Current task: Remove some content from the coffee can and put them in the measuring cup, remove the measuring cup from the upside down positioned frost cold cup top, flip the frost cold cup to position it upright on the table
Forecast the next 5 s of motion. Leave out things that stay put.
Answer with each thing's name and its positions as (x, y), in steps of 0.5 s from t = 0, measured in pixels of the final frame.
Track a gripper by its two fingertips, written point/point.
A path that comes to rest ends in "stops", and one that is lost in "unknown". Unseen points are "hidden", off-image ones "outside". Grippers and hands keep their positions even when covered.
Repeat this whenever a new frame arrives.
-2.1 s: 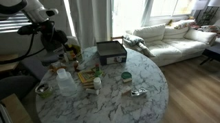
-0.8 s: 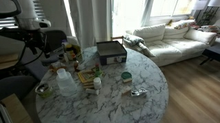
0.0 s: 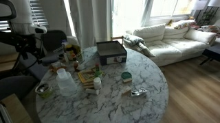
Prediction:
gripper: (40, 63)/(27, 60) (35, 76)/(24, 71) (43, 73)/(33, 68) (43, 73)/(33, 68) (45, 75)/(34, 70) (47, 81)/(34, 78) (48, 84)/(40, 82) (49, 87)/(43, 85) (48, 87)/(41, 85) (43, 89)/(36, 86) (45, 88)/(38, 85)

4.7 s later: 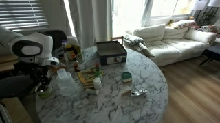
small wrapped piece: (42, 91) (42, 91) (42, 91) (42, 91) (42, 91) (42, 90) (42, 88) (40, 83) (37, 76) (45, 72) (52, 68)
gripper: (43, 89)/(36, 86) (45, 88)/(40, 85) (46, 89)/(41, 86) (47, 90)/(42, 87) (46, 89)/(43, 88) (46, 89)/(44, 88) (46, 86)/(45, 86) (41, 84)/(40, 83) (35, 77)/(33, 76) (45, 66)/(44, 65) (55, 66)/(54, 65)

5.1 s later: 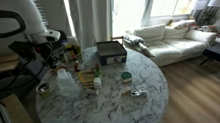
small clear measuring cup: (62, 73) (62, 73) (62, 73) (62, 73) (62, 73) (62, 73) (62, 73) (61, 73) (58, 73) (55, 73) (53, 73)
small wrapped piece: (54, 67) (57, 70) (59, 69) (61, 70) (62, 71) (62, 72) (62, 73) (62, 74) (59, 74) (56, 74) (53, 73)
gripper: (55, 68)/(54, 67) (58, 71)/(56, 70) (60, 70)/(58, 69) (62, 71)/(56, 67) (63, 71)/(54, 66) (65, 73)/(56, 69) (66, 74)/(60, 71) (66, 73)/(62, 71) (58, 67)/(52, 66) (53, 66)/(47, 66) (58, 72)/(52, 72)

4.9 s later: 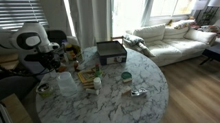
small clear measuring cup: (53, 72) (55, 76) stops
small wrapped piece: (53, 73) hidden hidden (55, 79) stops
gripper: (57, 71)/(52, 71) (59, 75)/(53, 75) (59, 76)/(53, 76) (57, 71)/(46, 70) (54, 63)/(44, 60) (61, 67)/(53, 61) (65, 71)/(56, 67) (70, 72)/(60, 70) (71, 75)/(61, 73) (71, 78)/(61, 76) (70, 80)/(61, 78)

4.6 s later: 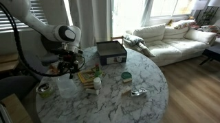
large frosted plastic cup: (67, 86) (67, 84) (66, 82) (66, 79) (67, 77) (69, 78) (71, 83) (71, 93) stops
gripper: (71, 79)/(61, 77) (70, 80)/(61, 78) (72, 78)/(62, 76) (73, 74)/(61, 71) (73, 75)/(61, 72) (76, 78)/(66, 75) (76, 81)/(64, 78) (75, 84)/(63, 81) (74, 81)/(65, 75) (74, 79)/(70, 73) (72, 83)/(73, 78)

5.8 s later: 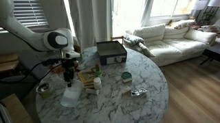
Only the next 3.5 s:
large frosted plastic cup: (72, 94) (68, 88) (64, 83) (64, 81) (64, 81) (64, 82) stops
gripper: (70, 87)/(72, 84) (67, 86)/(67, 86) (63, 80)/(63, 80) (62, 79)/(62, 79) (66, 82)/(66, 82) (68, 81)/(66, 76) (63, 74)/(56, 66) (54, 65)/(42, 60)

